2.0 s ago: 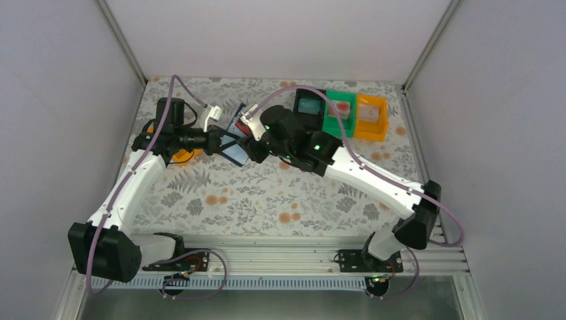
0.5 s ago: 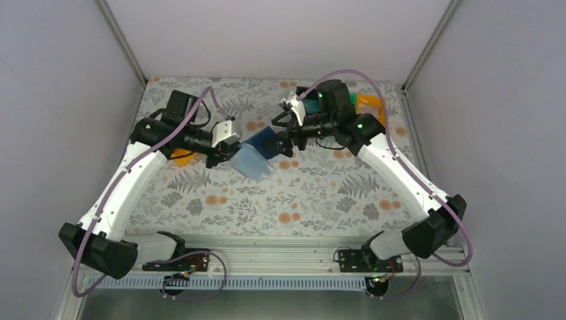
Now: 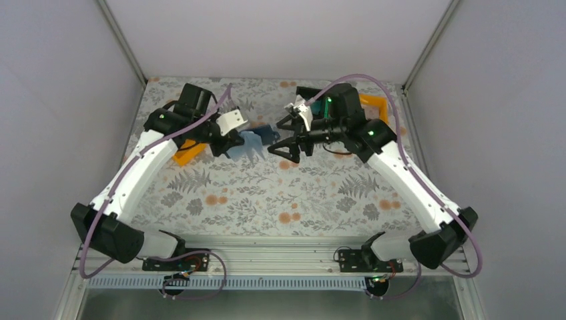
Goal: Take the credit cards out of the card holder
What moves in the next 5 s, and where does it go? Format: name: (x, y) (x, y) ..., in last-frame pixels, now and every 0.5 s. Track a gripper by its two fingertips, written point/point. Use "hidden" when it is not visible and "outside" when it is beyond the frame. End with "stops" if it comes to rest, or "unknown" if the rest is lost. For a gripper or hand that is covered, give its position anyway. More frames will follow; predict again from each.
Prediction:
blue card holder: (252, 141) (244, 137) (248, 141) (252, 145) (254, 136) (255, 126) (250, 127) (246, 130) (246, 131) (247, 132) (247, 137)
red credit card: hidden (251, 138) (256, 142) (262, 146) (265, 138) (268, 128) (261, 131) (255, 135) (255, 137) stops
robot's left gripper: (243, 142)/(243, 142) (236, 140)/(236, 140) (246, 145)/(246, 145) (249, 150)/(249, 151) (241, 135)/(248, 149) (234, 112)/(239, 128) (249, 136)/(251, 143) (245, 135)/(248, 142) (247, 137)/(248, 144) (249, 134)/(250, 137) (248, 141)/(248, 141)
robot's right gripper: (269, 149)/(277, 125) (262, 139)/(277, 123) (259, 138)/(273, 119) (263, 141)/(268, 129) (267, 145)/(267, 144) (273, 125)/(274, 125) (258, 131)/(259, 131) (257, 133)/(257, 132) (257, 136)/(258, 135) (258, 131)/(259, 130) (254, 134)/(256, 131)

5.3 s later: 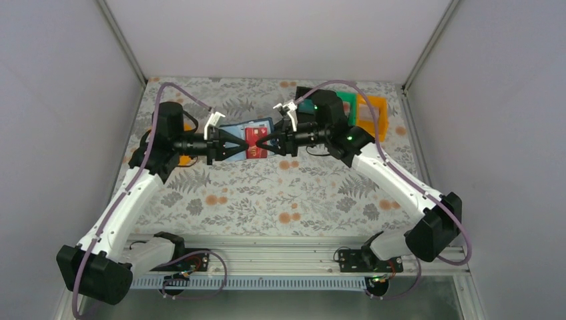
blue card holder: (247, 140) (248, 141) (252, 141) (253, 141) (254, 141) (255, 142) (256, 155) (257, 169) stops
red credit card: (256, 142) (255, 143) (256, 144) (256, 144) (257, 144) (257, 145) (259, 155) (260, 167) stops
robot's left gripper: (248, 146)/(248, 146) (246, 146)/(246, 146) (247, 147)/(247, 147) (247, 146)/(248, 147) (249, 145)/(249, 145) (248, 148)/(248, 148) (252, 158)/(252, 158) (255, 170)/(255, 170) stops
robot's right gripper: (257, 143)/(259, 137) (266, 145)/(266, 144) (272, 144)/(272, 143) (272, 145)/(272, 144) (273, 144)/(273, 143) (276, 146)/(276, 145) (274, 157)/(275, 156) (283, 160)/(289, 160) (269, 156)/(274, 157) (268, 159)/(271, 160) (273, 148)/(278, 147)

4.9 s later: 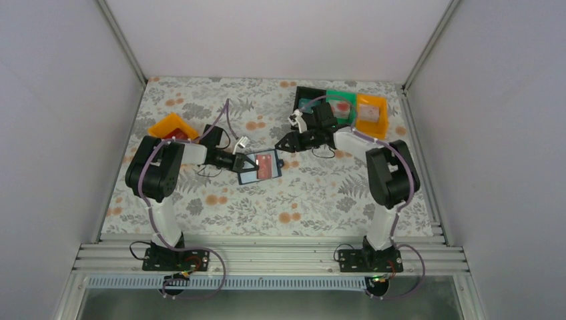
robot's right gripper: (275, 147)/(280, 147) (270, 162)/(274, 162) (270, 166)/(270, 166) (270, 167)/(270, 167) (271, 167)/(271, 167) (271, 168)/(272, 168) (273, 167)/(273, 167) (274, 167)/(274, 167) stops

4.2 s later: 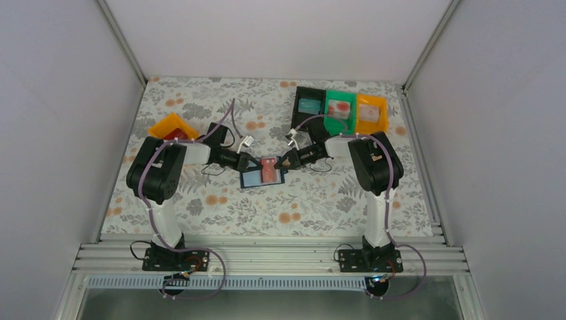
blue card holder: (263, 171) (264, 170) (265, 169) (266, 167) (265, 168) (263, 154) (260, 134) (256, 129) (253, 133) stops
red credit card: (269, 171) (270, 169) (271, 168) (271, 166) (270, 167) (273, 151) (271, 128) hidden hidden hidden hidden
robot's left gripper: (262, 167)/(263, 168) (262, 166)/(262, 166) (257, 169)/(257, 169) (237, 164)/(249, 165) (254, 173)/(257, 174) (258, 163)/(258, 163) (253, 138)/(254, 138) (251, 135)/(251, 135) (250, 137)/(251, 137) stops
robot's right gripper: (274, 167)/(274, 167) (276, 167)/(276, 167) (279, 166)/(279, 166) (277, 163)/(277, 163) (276, 164)/(276, 164) (276, 159)/(282, 159) (262, 126)/(275, 120) (256, 127)/(267, 124) (262, 127)/(263, 126) (256, 130)/(256, 130) (255, 133)/(255, 133)

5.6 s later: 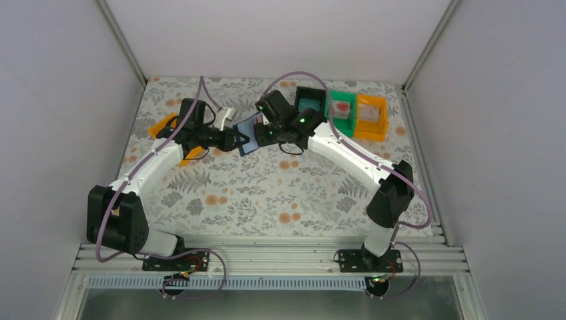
blue card holder: (254, 133) (256, 134) (259, 148) (258, 156) (252, 157) (250, 158) (256, 157) (260, 163) (260, 167) stops
red credit card: (262, 128) (264, 132) hidden hidden hidden hidden hidden (255, 162) stops
robot's left gripper: (248, 140)/(249, 140) (249, 142)/(249, 142) (256, 161)/(257, 161) (240, 148)/(250, 148) (246, 136)/(258, 136) (245, 144)/(258, 142) (251, 144)/(254, 143) (253, 150)/(253, 150) (255, 155)/(255, 155) stops
robot's right gripper: (258, 133)/(259, 133) (260, 135)/(261, 135) (261, 154)/(262, 154) (258, 149)/(258, 149) (257, 150)/(257, 150) (253, 151)/(254, 151) (247, 151)/(251, 150) (245, 153)/(258, 149) (264, 152)/(273, 151) (264, 149)/(270, 144) (261, 161)/(264, 156)

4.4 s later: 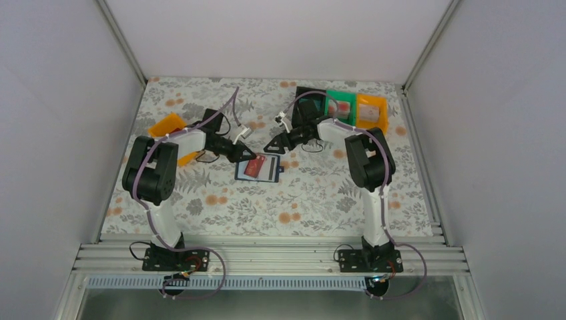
red credit card: (255, 165) (254, 165) (254, 165) (252, 165) (251, 164) (244, 162) (240, 148) (241, 112) (242, 113) (244, 112) (238, 127)
robot's left gripper: (256, 157)/(256, 157) (256, 158)/(256, 158) (255, 156)/(256, 157) (253, 158)/(254, 159) (249, 157)/(249, 157) (241, 155)/(241, 155) (237, 142)/(237, 142) (235, 104)/(235, 104) (234, 108)/(234, 108) (214, 89)/(222, 109) (212, 113)/(209, 135)
robot's right gripper: (264, 150)/(271, 144) (260, 160)/(264, 154) (263, 166)/(263, 166) (263, 165)/(263, 165) (264, 165)/(264, 164) (265, 164)/(266, 164) (270, 147)/(279, 140) (246, 124)/(253, 107) (242, 122)/(242, 122) (249, 120)/(249, 120) (242, 136)/(242, 136)

